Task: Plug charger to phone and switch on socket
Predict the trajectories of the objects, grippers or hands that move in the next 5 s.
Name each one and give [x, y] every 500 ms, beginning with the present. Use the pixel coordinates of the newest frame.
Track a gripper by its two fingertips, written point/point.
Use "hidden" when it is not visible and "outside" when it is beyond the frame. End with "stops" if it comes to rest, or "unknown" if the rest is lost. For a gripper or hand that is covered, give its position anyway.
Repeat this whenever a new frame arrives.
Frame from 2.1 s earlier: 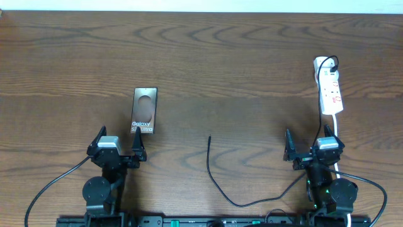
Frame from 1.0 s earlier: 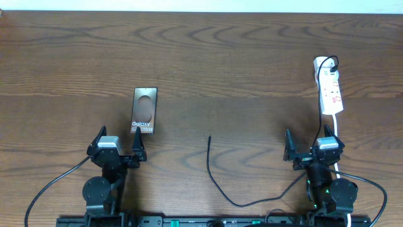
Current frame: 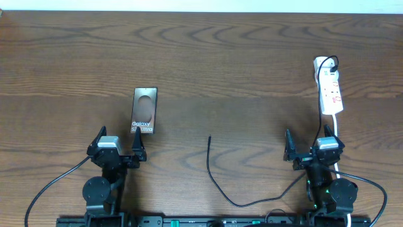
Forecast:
robot's left gripper: [108, 129]/[139, 129] [108, 129]/[139, 129] [108, 128]/[139, 129] [105, 124]/[137, 125] [97, 74]/[131, 73] [101, 60]/[134, 61] [111, 70]/[143, 71] [113, 79]/[145, 78] [120, 92]/[149, 89] [124, 99]/[152, 99] [129, 108]/[156, 109]

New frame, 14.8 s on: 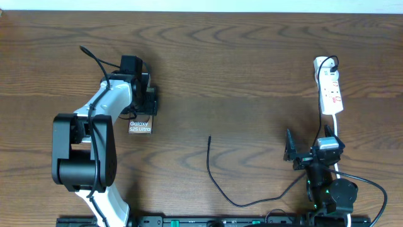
Galaxy smartphone: [142, 110] [142, 110] [142, 110] [142, 110] [142, 110] [142, 110] [141, 106] [142, 102] [150, 97] [152, 93] [155, 89]
robot's left gripper: [134, 109]/[153, 110] [134, 109]/[153, 110] [134, 109]/[153, 110] [134, 109]/[153, 110] [134, 109]/[153, 110] [134, 109]/[153, 110] [133, 110]/[153, 111] [131, 100]/[152, 101] [144, 96]/[164, 93] [159, 99]/[174, 87] [156, 93]/[159, 76]

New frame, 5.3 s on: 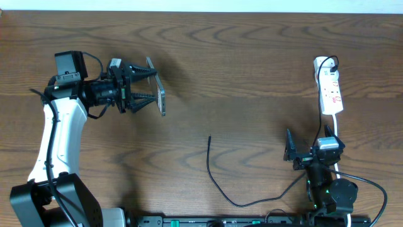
Galaxy smartphone: [156, 86] [157, 86] [157, 85] [157, 85] [156, 84] [155, 84] [150, 85] [145, 95] [148, 99] [154, 101] [161, 100]
robot's left gripper: [155, 93]/[155, 72] [157, 93]/[154, 69] [157, 93]/[154, 69] [157, 93]/[154, 68] [157, 93]/[154, 68] [156, 91]/[153, 67] [150, 93]/[149, 69] [142, 104]/[144, 82] [148, 110]/[153, 88] [151, 111]/[155, 89] [160, 109]/[164, 86]
robot's right gripper: [289, 130]/[324, 126] [289, 130]/[324, 126] [289, 130]/[324, 126] [289, 130]/[324, 126] [289, 130]/[324, 126] [289, 127]/[324, 122] [267, 80]/[288, 73] [243, 64]/[247, 64] [197, 79]/[208, 86] [178, 87]/[194, 94] [169, 93]/[187, 99]

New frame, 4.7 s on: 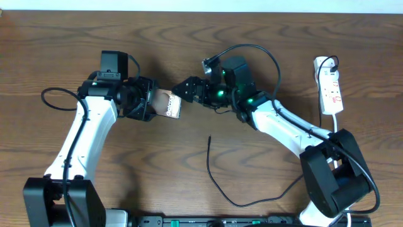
Galaxy smartphone: [157, 101] [164, 100] [170, 99] [176, 97] stops
robot's left gripper: [155, 110]/[159, 88] [162, 109]/[166, 87] [169, 106]/[171, 83] stops
robot's right gripper: [172, 91]/[190, 97] [168, 94]/[186, 100] [169, 98]/[182, 101] [172, 98]/[181, 100] [173, 98]/[181, 100] [174, 98]/[179, 100] [174, 98]/[179, 99] stops

